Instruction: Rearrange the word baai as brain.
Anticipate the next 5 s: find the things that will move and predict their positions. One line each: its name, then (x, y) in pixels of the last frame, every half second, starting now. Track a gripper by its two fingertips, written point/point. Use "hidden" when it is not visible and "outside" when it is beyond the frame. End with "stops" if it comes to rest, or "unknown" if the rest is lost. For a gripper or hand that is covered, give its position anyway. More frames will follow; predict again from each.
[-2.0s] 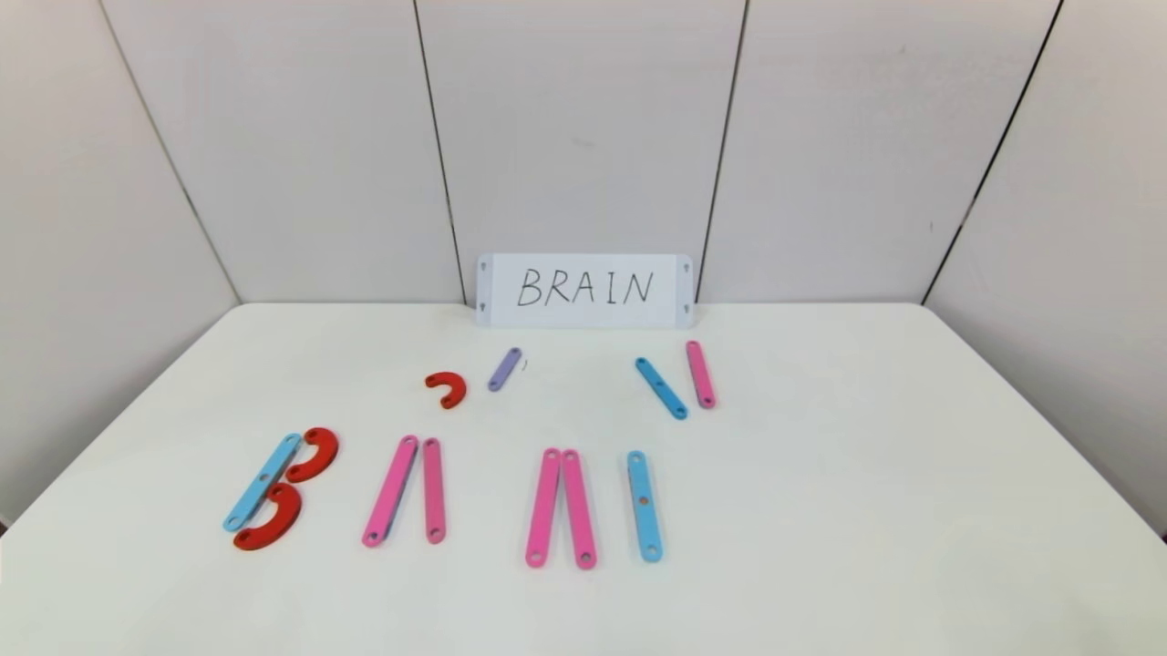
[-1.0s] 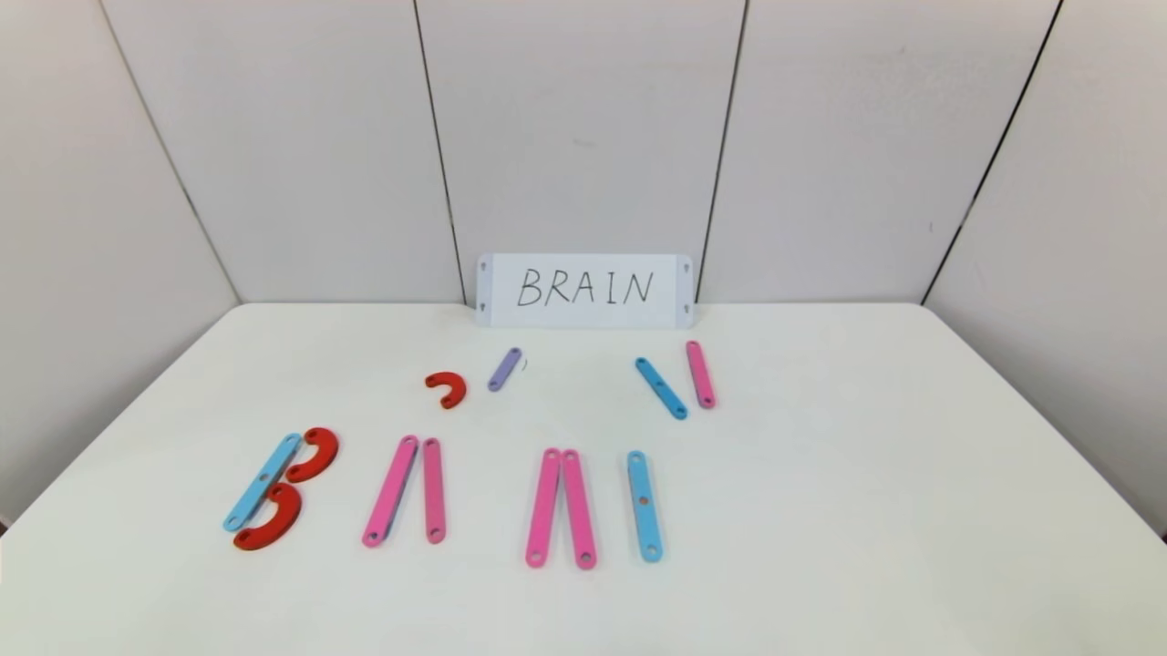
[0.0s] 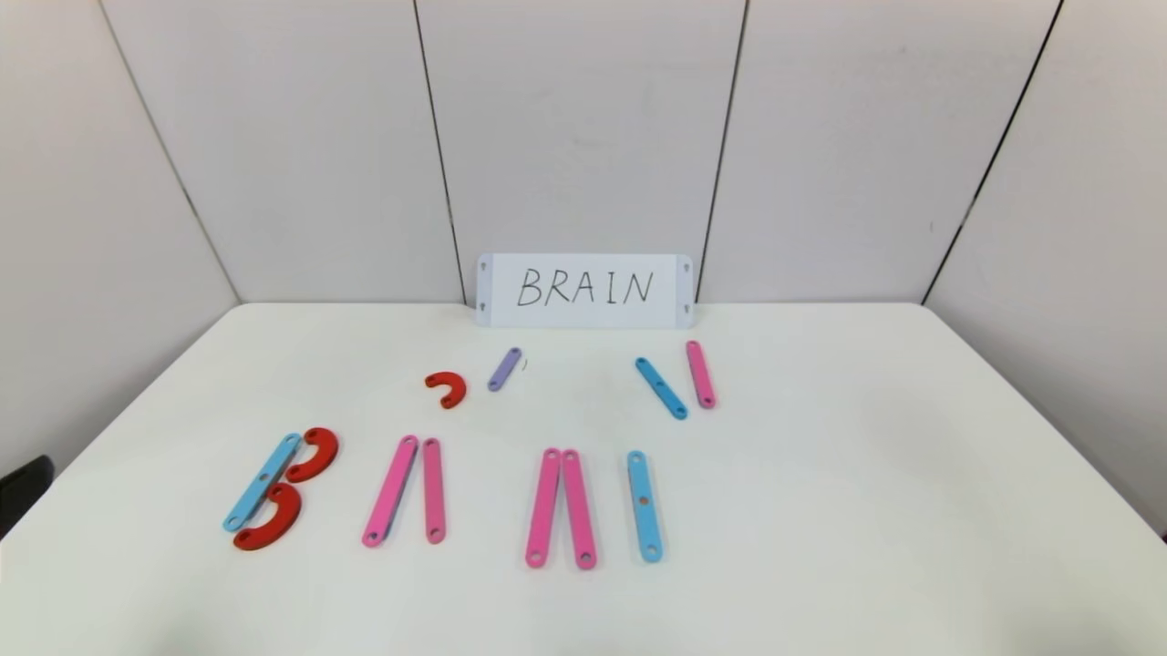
long pink bar with blue underside: (390, 492) (390, 492) (390, 492) (390, 492) (390, 492) (390, 492) (390, 492) (386, 492) (372, 476) (367, 437) (350, 370)
robot's left gripper: outside/(46, 467) (69, 348)/(188, 368) (178, 334)/(275, 346) (238, 395)/(320, 410) (297, 448)/(371, 476) (322, 464)/(396, 490) (333, 470)/(406, 492) (344, 475)/(402, 491) (370, 482)/(381, 485) (371, 461)/(382, 463) (348, 368)/(359, 370)
robot's right gripper: outside outside (977, 271)/(1076, 270) (857, 322)/(940, 316) (817, 358)/(894, 350) (810, 367)/(887, 359) stops

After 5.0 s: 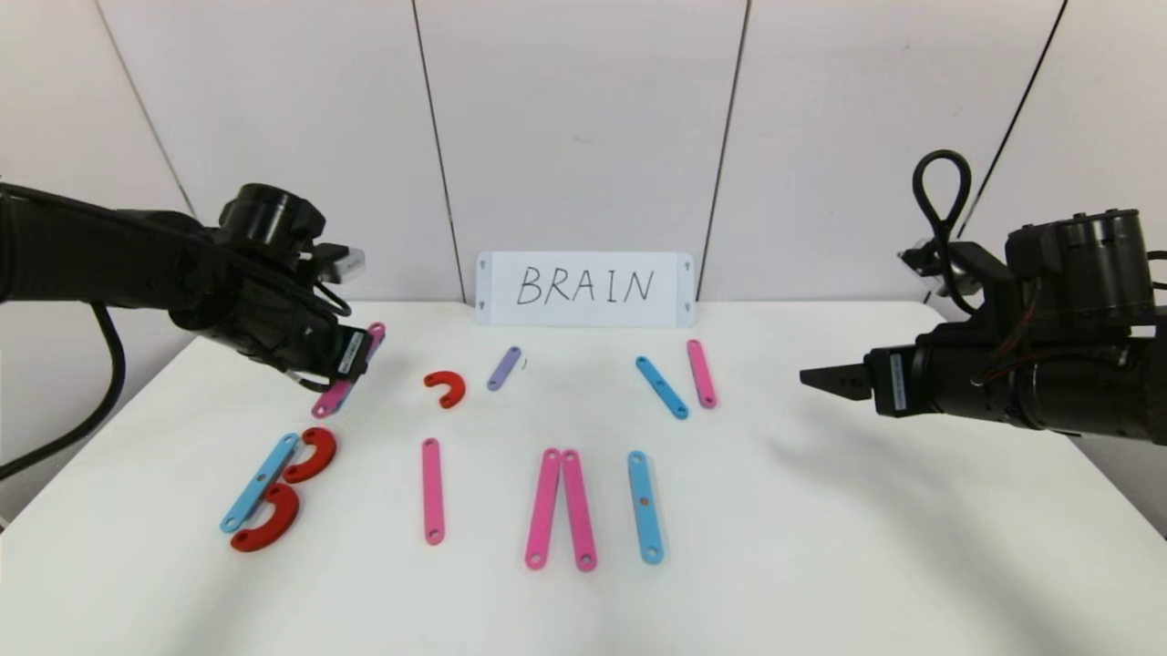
robot's left gripper: (348, 368)/(359, 370) (344, 347)/(354, 349) (355, 357)/(363, 359) (352, 361)/(369, 365) (330, 349)/(386, 362) (316, 353)/(390, 354) (327, 404)/(415, 401) (364, 451)/(452, 446) (370, 470)/(457, 464) (388, 477)/(443, 474) (412, 478)/(424, 477)

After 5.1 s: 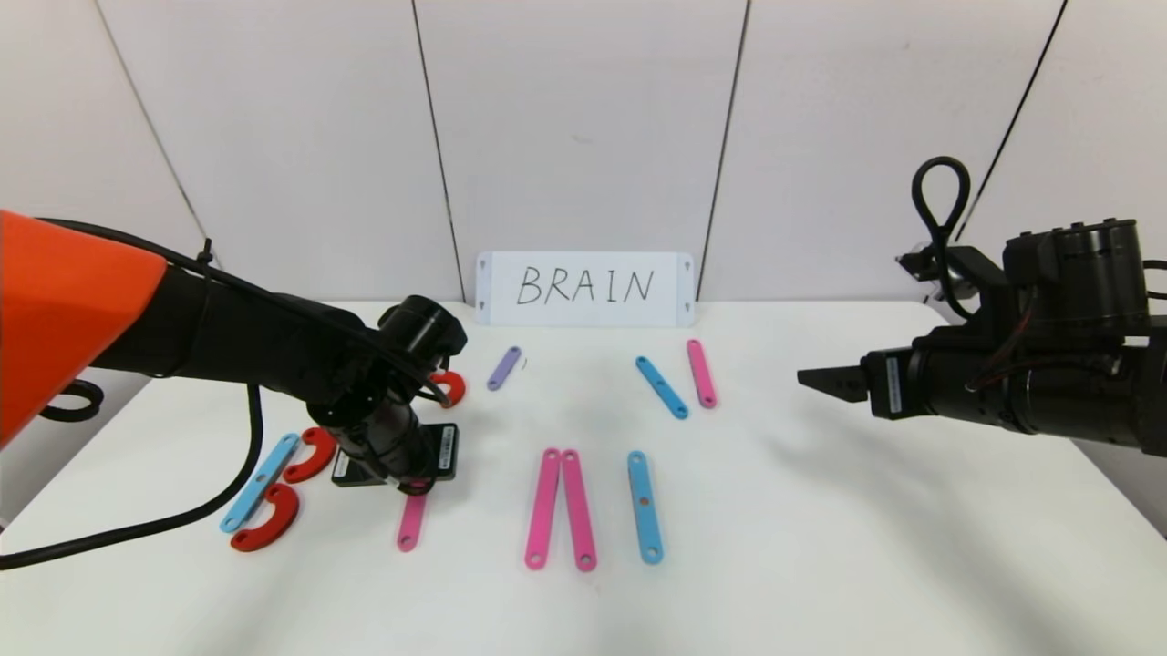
thin pink bar: (418, 497) (433, 438) (495, 377) (549, 366) (578, 371) (600, 390) stops
robot's left gripper: (412, 477)/(424, 477) (423, 425)/(435, 425) (491, 341)/(501, 342) (549, 341)/(559, 342) (578, 353)/(587, 354) (601, 372)/(610, 373) (600, 376)/(613, 378) (580, 371)/(634, 379) (561, 339)/(628, 346) (459, 294)/(524, 299) (363, 309)/(429, 314)

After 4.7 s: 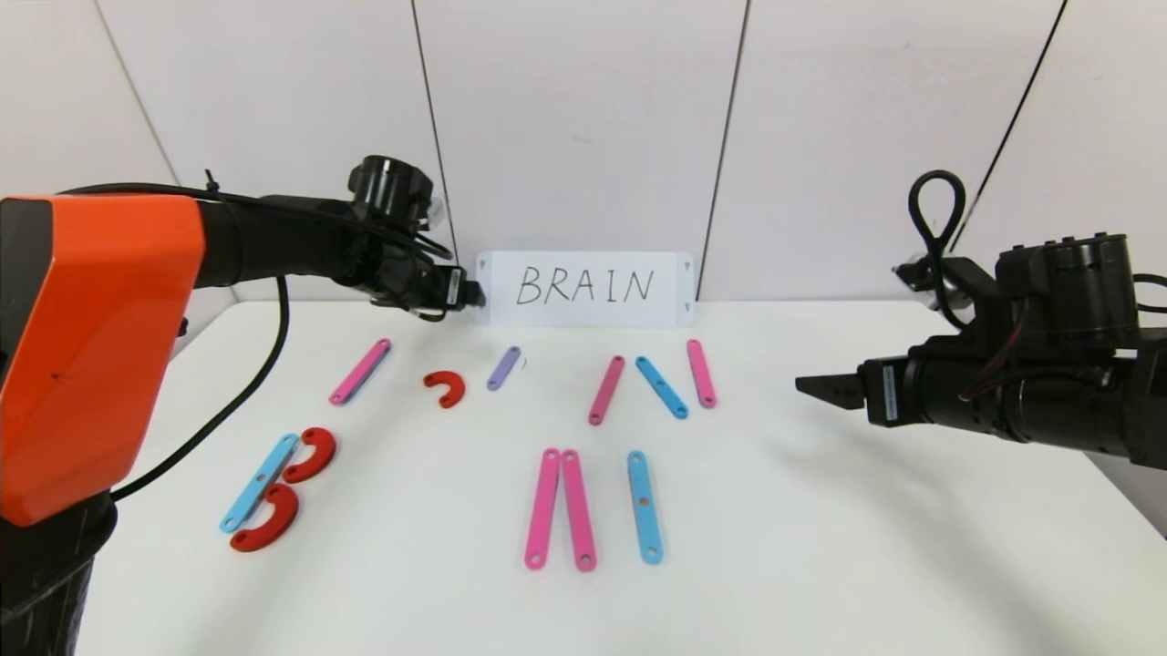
long pink bar with blue underside: (361, 372) (361, 372) (361, 372) (361, 372) (360, 371) (350, 366) (341, 361) (353, 435) (368, 476) (375, 488) (381, 501)
robot's left gripper: (413, 296)/(479, 300) (337, 318)/(402, 321) (311, 359)/(375, 364) (321, 365)/(381, 373) (352, 368)/(370, 371) (354, 366)/(363, 367) (339, 359)/(350, 360) (349, 432)/(363, 432) (368, 473)/(381, 474) (373, 486)/(385, 488) (363, 489)/(401, 492)

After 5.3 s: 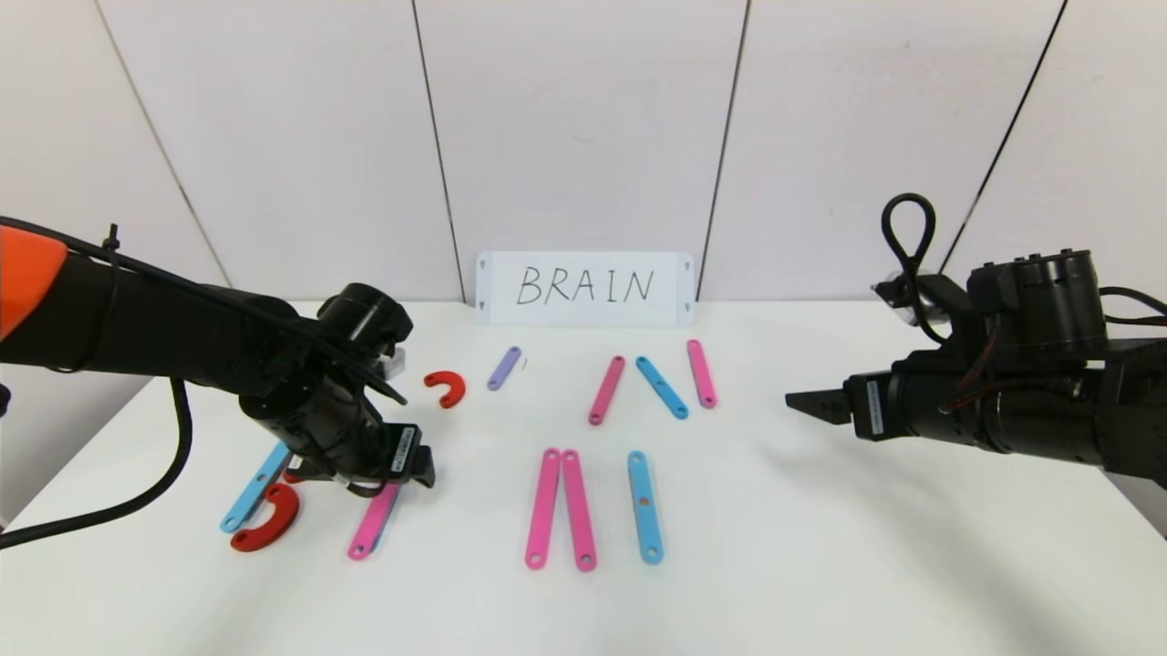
red curved piece: (447, 388) (447, 388) (447, 388) (447, 388) (443, 388) (438, 388) (433, 389) (437, 399) (436, 428) (433, 447) (436, 455)
robot's left gripper: (348, 475)/(424, 480) (363, 408)/(446, 404) (394, 381)/(469, 369) (401, 382)/(472, 369) (412, 387)/(462, 378) (434, 386)/(445, 385) (432, 386)/(443, 384) (441, 383)/(452, 382) (443, 425)/(455, 426) (437, 446)/(449, 447) (438, 453)/(450, 454)

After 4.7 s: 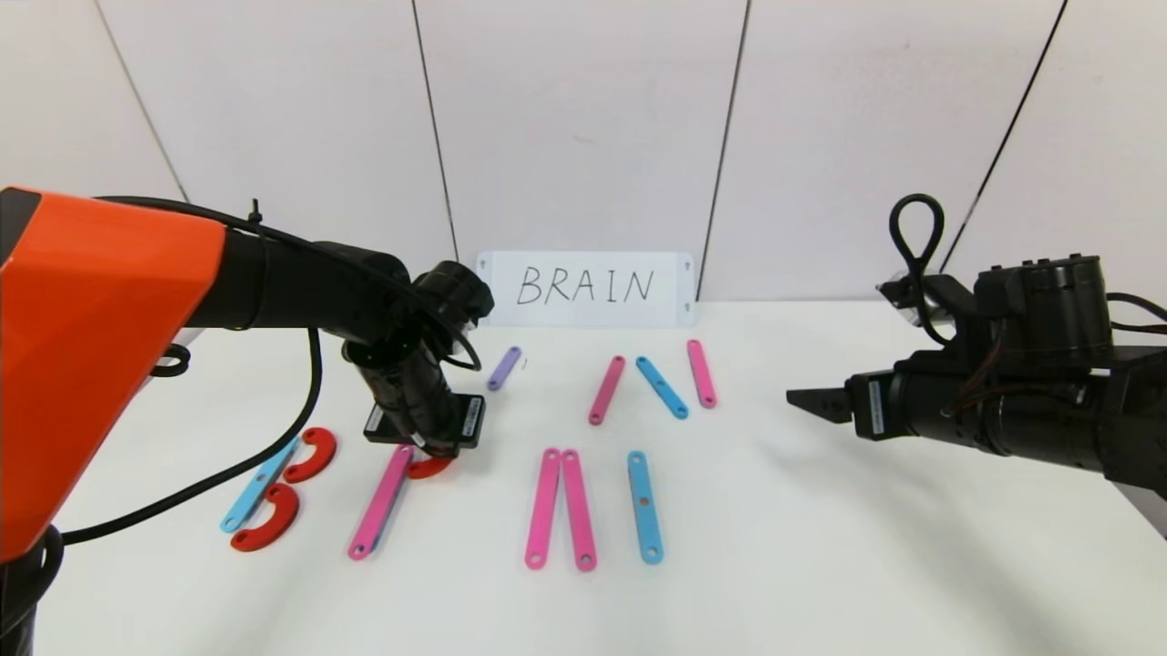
short purple bar: (505, 368) (505, 368) (505, 368) (505, 368) (505, 368) (505, 368) (503, 367) (501, 366) (494, 365) (468, 387) (438, 432)
robot's left gripper: (438, 449)/(450, 449) (441, 448)/(455, 449) (421, 444)/(482, 449) (431, 397)/(508, 405) (454, 354)/(523, 361) (467, 356)/(527, 366) (491, 365)/(508, 368) (495, 368)/(503, 370) (489, 361)/(498, 362) (460, 377)/(471, 377) (421, 446)/(435, 445)

